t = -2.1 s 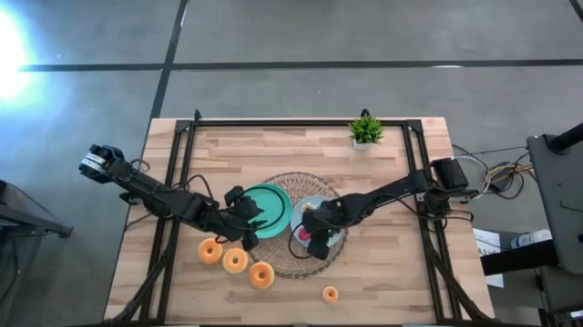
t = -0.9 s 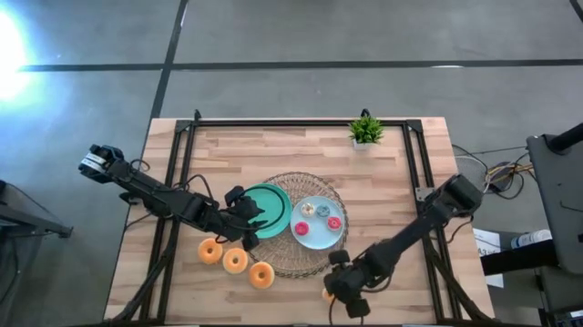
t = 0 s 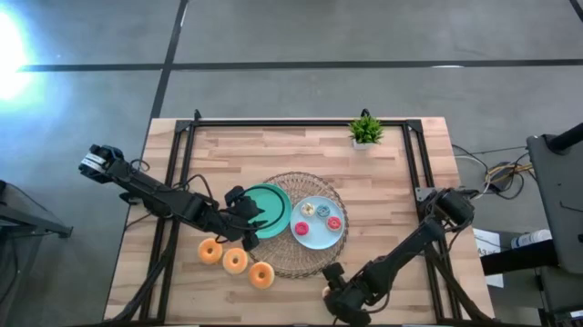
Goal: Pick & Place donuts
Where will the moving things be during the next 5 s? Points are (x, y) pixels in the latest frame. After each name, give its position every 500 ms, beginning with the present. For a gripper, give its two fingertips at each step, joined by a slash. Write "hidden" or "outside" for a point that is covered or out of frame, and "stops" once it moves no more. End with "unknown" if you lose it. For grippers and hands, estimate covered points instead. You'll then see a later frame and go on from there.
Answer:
small yellow-iced donut: (330, 294) hidden (322, 239) (318, 189) (313, 178) (312, 181) (312, 180) (313, 199) (314, 218) (315, 237) hidden
robot's left gripper: (265, 212)/(267, 220) (265, 212)/(267, 220) (269, 213)/(272, 220) (284, 197)/(288, 205) (298, 187)/(305, 196) (308, 181)/(315, 191) (308, 176)/(315, 184) (310, 182)/(310, 182) (302, 215)/(302, 215) (313, 233)/(313, 233) (315, 230)/(315, 230)
robot's right gripper: (336, 307)/(330, 297) (332, 292)/(331, 288) (319, 244)/(319, 244) (318, 188)/(318, 188) (312, 179)/(312, 179) (312, 181)/(312, 181) (312, 181)/(312, 181) (311, 187)/(311, 188) (347, 186)/(349, 186) stops

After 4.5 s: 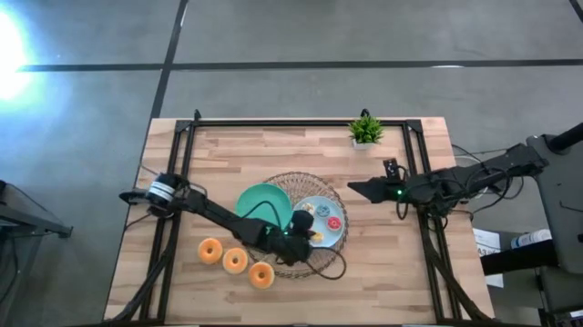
large chocolate-iced donut: (261, 274) (261, 274) (261, 274) (261, 274) (261, 274) (261, 274) (261, 274) (261, 274) (261, 274) (262, 273) (265, 255)
robot's left gripper: (314, 232)/(314, 233) (315, 231)/(315, 232) (309, 230)/(307, 235) (287, 225)/(287, 232) (249, 275)/(246, 281) (258, 277)/(255, 282) (259, 280)/(257, 288) (255, 279)/(252, 291) (259, 280)/(254, 290) (260, 282)/(258, 289) (260, 276)/(260, 276)
robot's right gripper: (348, 185)/(352, 185) (348, 186)/(351, 186) (347, 187)/(351, 186) (343, 195)/(347, 193) (324, 217)/(329, 212) (319, 226)/(324, 221) (320, 226)/(324, 220) stops

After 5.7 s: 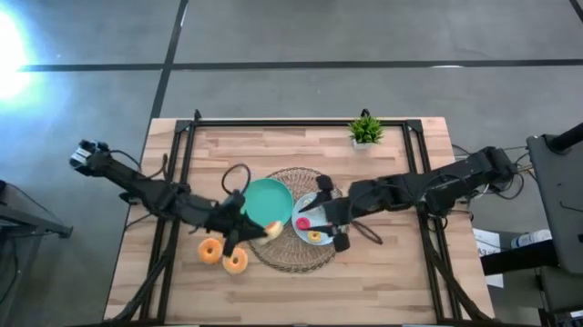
large chocolate-iced donut: (270, 232) (271, 227) (272, 220) (271, 220) (270, 214) (270, 211) (271, 211) (272, 210) (283, 206) stops
robot's left gripper: (268, 234)/(268, 234) (269, 227)/(269, 227) (273, 218)/(273, 218) (273, 216)/(273, 216) (273, 210)/(273, 210) (265, 181)/(269, 187) (236, 179)/(242, 186) (236, 185)/(242, 192) (236, 185)/(242, 193) (240, 234)/(244, 241) (241, 273)/(242, 281)
robot's right gripper: (304, 228)/(300, 213) (292, 229)/(287, 214) (285, 225)/(280, 210) (281, 228)/(276, 214) (281, 221)/(278, 212) (278, 198)/(278, 198) (275, 201)/(275, 201) (276, 203)/(276, 203) (285, 192)/(288, 187) (285, 185)/(287, 175) (294, 188)/(295, 178)

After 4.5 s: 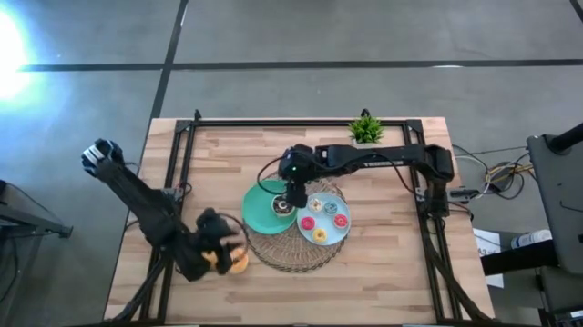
large pink-iced donut: (235, 261) (235, 261) (235, 261) (236, 262) (234, 258) (251, 243) (263, 222) (269, 221) (270, 216) (268, 209) (266, 202)
robot's left gripper: (240, 234)/(244, 241) (241, 273)/(242, 281) (233, 267)/(236, 278) (237, 270)/(238, 281) (238, 266)/(239, 267) (252, 252)/(252, 252) (265, 228)/(265, 228) (271, 226)/(271, 226) (275, 224)/(275, 224) (270, 208)/(273, 214) (246, 188)/(251, 195)
robot's right gripper: (285, 185)/(287, 175) (294, 188)/(295, 178) (295, 190)/(296, 180) (295, 189)/(296, 179) (294, 192)/(295, 182) (289, 221)/(285, 212) (284, 224)/(275, 208) (279, 224)/(271, 209) (279, 221)/(275, 213) (283, 215)/(283, 214) (275, 196)/(276, 196)

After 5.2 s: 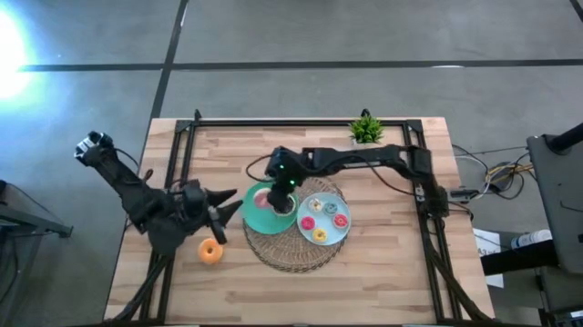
large pink-iced donut: (265, 199) (261, 192) (268, 183) (271, 184) stops
large golden donut: (210, 251) (210, 251) (210, 251) (210, 251) (210, 251) hidden hidden (210, 251) (210, 250) (221, 243) (239, 232)
robot's left gripper: (237, 191)/(243, 199) (236, 201)/(242, 209) (235, 202)/(241, 211) (235, 202)/(240, 211) (235, 202)/(240, 210) (228, 233)/(233, 241) (215, 260)/(219, 267) (208, 252)/(212, 262) (211, 255)/(215, 265) (212, 256)/(213, 258) (234, 254)/(234, 254)
robot's right gripper: (269, 197)/(270, 196) (264, 192)/(265, 191) (272, 180)/(275, 174) (277, 187)/(279, 182) (281, 185)/(284, 174) (282, 176)/(283, 163) (295, 167)/(297, 153) (307, 176)/(308, 162) (306, 176)/(308, 162) (304, 177)/(307, 164) (291, 201)/(288, 187)

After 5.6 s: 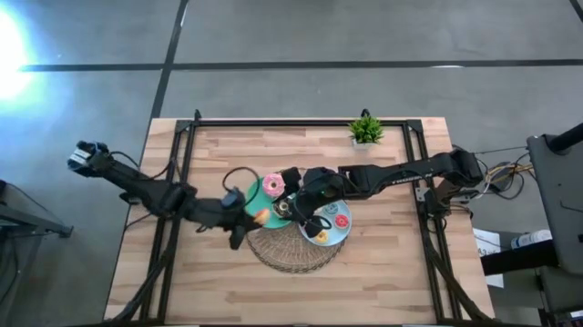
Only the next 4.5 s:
large golden donut: (260, 219) (267, 217) (274, 216) (279, 215) (278, 209) hidden hidden hidden hidden hidden
robot's left gripper: (261, 225)/(261, 225) (276, 222)/(276, 222) (279, 219)/(279, 220) (280, 218)/(280, 219) (278, 208)/(280, 211) (256, 202)/(260, 208) (245, 209)/(250, 217) (237, 208)/(241, 216) stops
robot's right gripper: (280, 218)/(274, 204) (282, 219)/(276, 206) (286, 224)/(279, 210) (286, 223)/(279, 210) (284, 212)/(283, 210) (278, 203)/(278, 202) (262, 207)/(262, 206) (263, 196)/(266, 192) (267, 195)/(271, 187) (271, 185)/(274, 176)

